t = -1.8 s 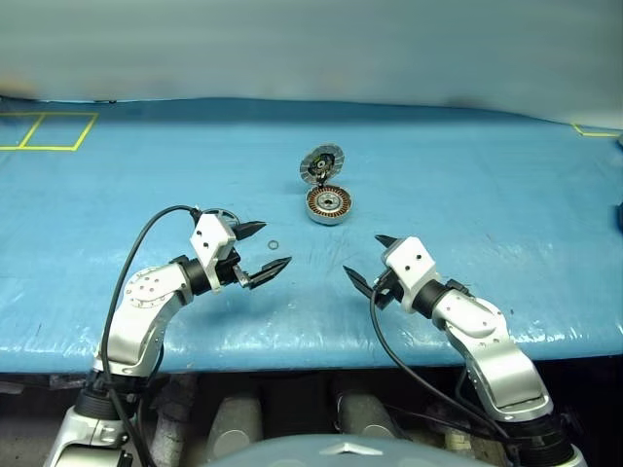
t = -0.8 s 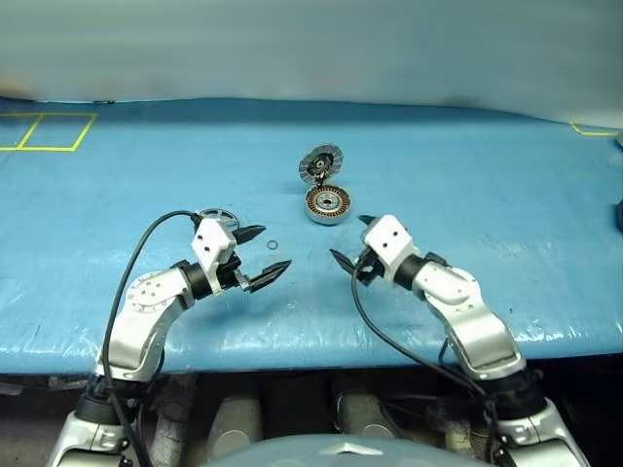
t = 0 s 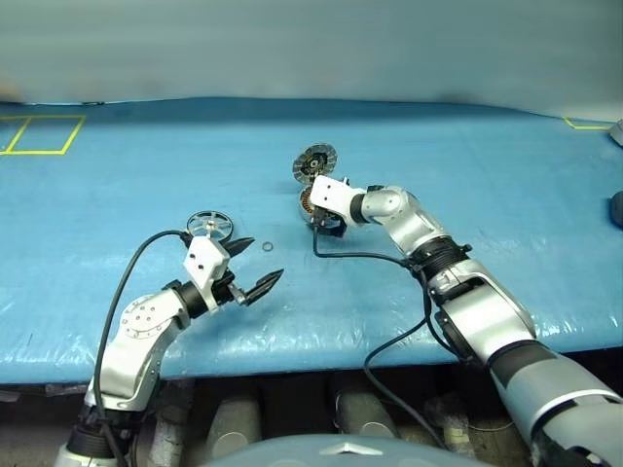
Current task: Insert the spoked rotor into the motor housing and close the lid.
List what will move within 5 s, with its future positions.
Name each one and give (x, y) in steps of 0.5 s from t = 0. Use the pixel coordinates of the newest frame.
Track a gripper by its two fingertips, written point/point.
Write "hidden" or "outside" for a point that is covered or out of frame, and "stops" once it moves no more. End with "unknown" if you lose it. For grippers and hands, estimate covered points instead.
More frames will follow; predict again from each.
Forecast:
motor housing with copper coils: (321, 205) (319, 205) (321, 205) (330, 233) (346, 265) (337, 267) (329, 269) stops
round metal motor lid: (314, 163) (312, 163) (314, 164) (322, 190) (340, 220) (331, 221) (323, 223) stops
left gripper: (255, 239)/(284, 270) (254, 238)/(284, 268) (256, 238)/(286, 267) (259, 238)/(288, 268) (267, 236)/(296, 267) (270, 235)/(298, 266) (274, 234)/(301, 266) (265, 228)/(294, 255) (254, 220)/(286, 243) (261, 226)/(293, 249) (260, 234)/(294, 258)
right gripper: (310, 224)/(325, 188) (311, 232)/(326, 191) (314, 224)/(326, 192) (327, 252)/(337, 220) (340, 286)/(351, 251) (331, 288)/(344, 253) (323, 290)/(336, 255) (320, 287)/(343, 247) (320, 266)/(351, 241) (329, 257)/(363, 236) (334, 255)/(368, 235)

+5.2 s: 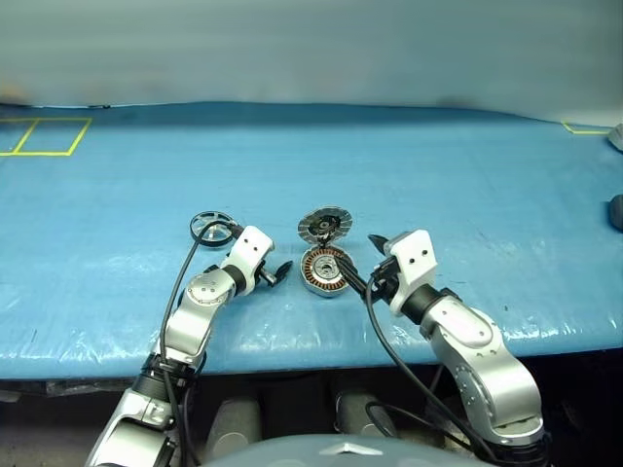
small metal ring: (269, 245) (273, 246) (273, 246) (274, 248) (295, 249) (333, 258) (332, 267) stops
left gripper: (259, 236)/(293, 261) (262, 236)/(295, 256) (269, 242)/(284, 251) (274, 246)/(282, 251) (294, 244)/(300, 254) (332, 250)/(337, 263) (331, 261)/(335, 273) stops
right gripper: (334, 256)/(368, 235) (332, 258)/(366, 237) (333, 259)/(367, 237) (332, 259)/(366, 238) (344, 289)/(373, 266) (362, 310)/(393, 291) (357, 313)/(389, 293) stops

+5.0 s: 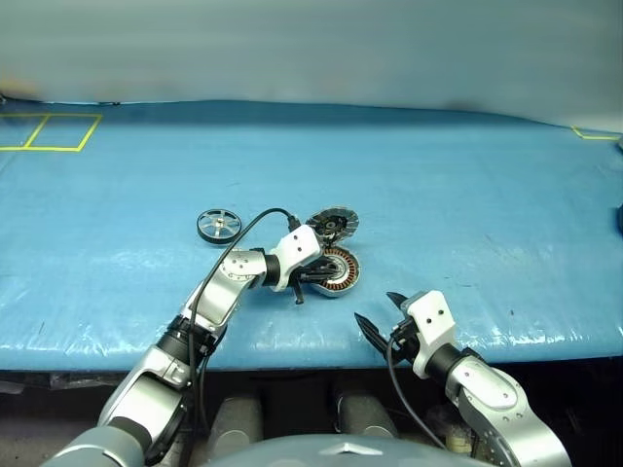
left gripper: (333, 263)/(339, 272) (328, 253)/(338, 278) (330, 268)/(338, 296) (304, 270)/(314, 294) (291, 271)/(304, 294) (296, 269)/(307, 291) (288, 262)/(300, 283) (264, 243)/(276, 262) (238, 216)/(245, 237) (224, 202)/(227, 222) (232, 215)/(229, 232)
right gripper: (354, 312)/(386, 292) (355, 312)/(387, 293) (354, 299)/(377, 285) (333, 274)/(342, 266) (322, 270)/(327, 265) (320, 265)/(325, 259) (323, 258)/(327, 253) (318, 272)/(323, 267) (321, 282)/(326, 278) (322, 286)/(328, 283) (324, 285)/(330, 281)

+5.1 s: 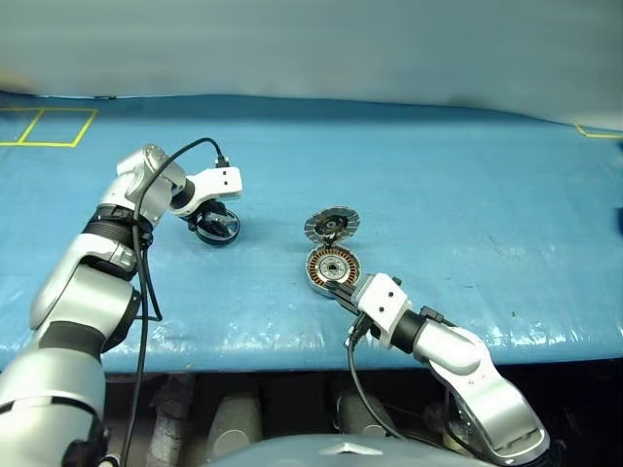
spoked rotor: (218, 227) (218, 227) (217, 228) (216, 229) (218, 227) (216, 228) (218, 231) (240, 243) (277, 249) (329, 254) (328, 257)
left gripper: (234, 218)/(230, 234) (227, 203)/(222, 225) (223, 214)/(216, 231) (223, 221)/(216, 235) (221, 220)/(213, 233) (221, 225)/(210, 236) (226, 227)/(215, 236) (246, 238)/(236, 249) (275, 240)/(271, 256) (323, 243)/(323, 260) (322, 247)/(321, 264)
right gripper: (324, 285)/(330, 281) (322, 286)/(328, 282) (324, 289)/(330, 285) (326, 292)/(332, 288) (327, 293)/(332, 289) (328, 294)/(333, 290) (328, 292)/(333, 289) (333, 289)/(338, 286) (352, 283)/(356, 279) (373, 293)/(377, 290) (375, 299)/(379, 296)

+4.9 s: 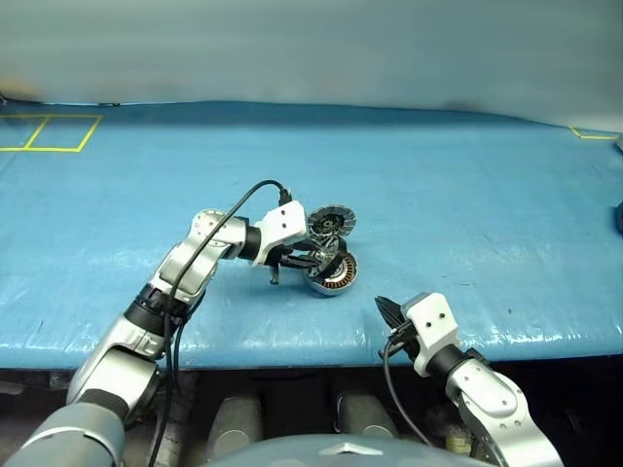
left gripper: (321, 247)/(320, 264) (323, 248)/(322, 264) (321, 247)/(320, 263) (322, 248)/(321, 264) (319, 249)/(317, 264) (321, 247)/(318, 265) (322, 240)/(326, 266) (296, 254)/(305, 278) (290, 257)/(302, 280) (293, 258)/(305, 280) (290, 247)/(302, 268)
right gripper: (375, 299)/(379, 296) (375, 299)/(379, 297) (373, 298)/(377, 295) (372, 297)/(376, 294) (372, 297)/(376, 295) (372, 296)/(376, 293) (364, 289)/(368, 286) (334, 257)/(338, 253) (316, 259)/(320, 255) (313, 266)/(318, 261) (319, 268)/(323, 263)

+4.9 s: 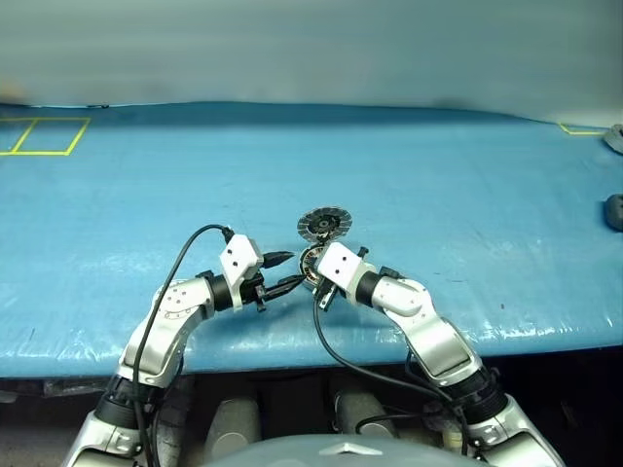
round metal motor lid: (324, 224) (324, 224) (330, 226) (334, 238) (337, 258) (337, 266) (335, 265) (335, 265) (332, 267) (325, 267) (330, 263)
left gripper: (295, 254)/(307, 276) (270, 219)/(284, 233) (305, 191)/(309, 197) (332, 212)/(332, 217) (342, 247)/(341, 252) (343, 264)/(340, 270) (318, 239)/(317, 244) (292, 267)/(292, 272) (284, 282)/(284, 286) (283, 274)/(284, 278) (286, 272)/(287, 276)
right gripper: (313, 267)/(318, 262) (340, 271)/(343, 268) (342, 279)/(346, 275) (354, 282)/(357, 278) (369, 282)/(372, 278) (373, 279)/(376, 276) (361, 264)/(367, 260) (331, 268)/(355, 243) (319, 278)/(344, 245) (310, 275)/(332, 248) (316, 270)/(338, 247)

